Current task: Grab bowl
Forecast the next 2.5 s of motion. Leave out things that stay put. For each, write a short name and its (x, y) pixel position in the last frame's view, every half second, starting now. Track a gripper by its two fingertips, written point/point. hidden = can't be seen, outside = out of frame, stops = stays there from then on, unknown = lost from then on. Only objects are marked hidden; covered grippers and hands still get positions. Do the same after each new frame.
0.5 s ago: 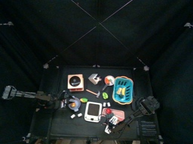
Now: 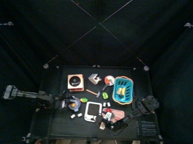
blue-gray bowl with toy food: (74, 104) (74, 104) (74, 104) (74, 104) (75, 104) (78, 105)
robot's left gripper: (76, 98)/(75, 104) (77, 97)/(77, 103) (77, 97)/(76, 102) (78, 95)/(78, 101) (79, 96)/(79, 102) (79, 98)/(79, 100)
robot's right gripper: (98, 119)/(101, 112) (94, 106)/(99, 101) (93, 104)/(98, 99) (92, 103)/(96, 98) (93, 103)/(97, 98) (93, 104)/(97, 99)

